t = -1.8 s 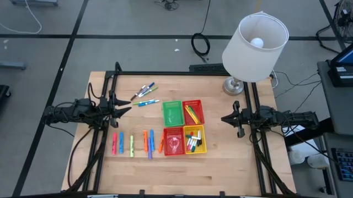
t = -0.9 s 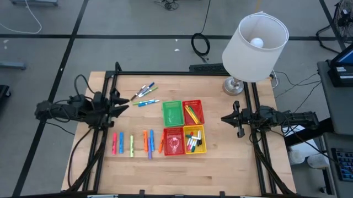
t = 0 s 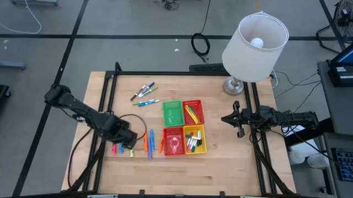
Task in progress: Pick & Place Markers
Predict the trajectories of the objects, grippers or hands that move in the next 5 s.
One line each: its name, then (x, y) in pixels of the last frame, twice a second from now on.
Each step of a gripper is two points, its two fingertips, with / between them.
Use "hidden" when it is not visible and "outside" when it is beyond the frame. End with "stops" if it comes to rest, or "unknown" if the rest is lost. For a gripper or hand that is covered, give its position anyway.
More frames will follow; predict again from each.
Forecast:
pink marker: (114, 144) (114, 144) (114, 144) (114, 144) (117, 144) (119, 144) (120, 144) (122, 142) (133, 140) (149, 139) (166, 143)
blue marker: (121, 142) (121, 142) hidden hidden hidden hidden (130, 138) (134, 137) hidden hidden (132, 137)
light green marker: (132, 146) (132, 146) (133, 146) (131, 146) (132, 146) (133, 146) (136, 146) (141, 145) stops
robot's left gripper: (115, 142)/(124, 145) (107, 144)/(116, 145) (108, 144)/(117, 144) (111, 146)/(120, 147) (111, 146)/(120, 147) (115, 146)/(119, 146) (115, 146)/(119, 146) (118, 145)/(121, 146) (129, 140)/(131, 140) (151, 139)/(152, 140) (168, 147)/(169, 148)

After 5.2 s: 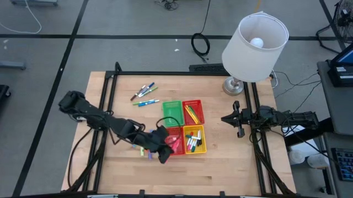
robot's left gripper: (173, 150)/(174, 152) (173, 146)/(174, 148) (175, 142)/(177, 144) (174, 138)/(176, 140) (174, 141)/(176, 142) (173, 142)/(175, 143) (173, 141)/(175, 143) (172, 140)/(176, 144) (162, 143)/(166, 146) (137, 132)/(141, 135) (123, 134)/(128, 136)

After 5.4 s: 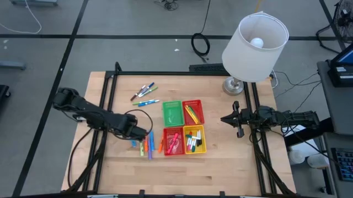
robot's left gripper: (123, 132)/(132, 135) (124, 133)/(133, 134) (123, 135)/(131, 135) (127, 137)/(135, 137) (127, 137)/(135, 136) (126, 139)/(134, 138) (126, 139)/(134, 139) (126, 139)/(134, 139) (127, 140)/(134, 139) (129, 140)/(133, 140) (130, 139)/(134, 140)

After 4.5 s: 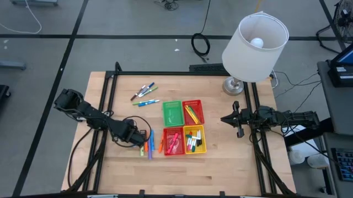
blue marker: hidden hidden hidden (148, 132) (159, 130) (164, 128) (172, 131) (176, 138) (176, 143) stops
robot's left gripper: (129, 140)/(133, 140) (130, 139)/(134, 140) (136, 137)/(138, 137) (148, 132)/(150, 133) (161, 132)/(162, 134) (165, 130)/(166, 131) (171, 132)/(172, 134) (177, 136)/(178, 138) (173, 140)/(175, 142) stops

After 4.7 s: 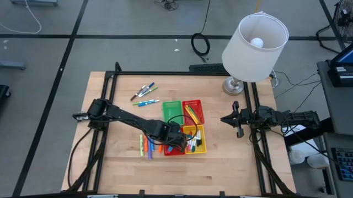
robot's left gripper: (174, 141)/(177, 142) (174, 140)/(177, 141) (174, 141)/(176, 142) (172, 140)/(178, 144) (162, 143)/(167, 148) (155, 133)/(162, 137) (146, 137)/(153, 141) (149, 141)/(156, 145) (145, 139)/(152, 143) (145, 140)/(152, 143) (151, 141)/(158, 144)

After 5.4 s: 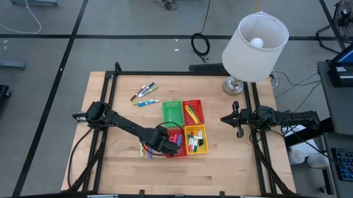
orange marker: (146, 141) (146, 141) hidden (149, 140) (154, 139) stops
purple marker: (149, 148) (149, 148) (149, 148) (154, 148) (159, 147) stops
blue marker: hidden hidden (152, 140) (156, 140) (162, 139) stops
robot's left gripper: (155, 143)/(162, 146) (141, 141)/(148, 145) (136, 140)/(143, 143) (137, 143)/(142, 144) (137, 142)/(142, 143) (137, 144)/(141, 145) (135, 146)/(140, 148) (135, 148)/(140, 149) (136, 146)/(140, 148) (138, 145)/(140, 146) (139, 144)/(140, 146)

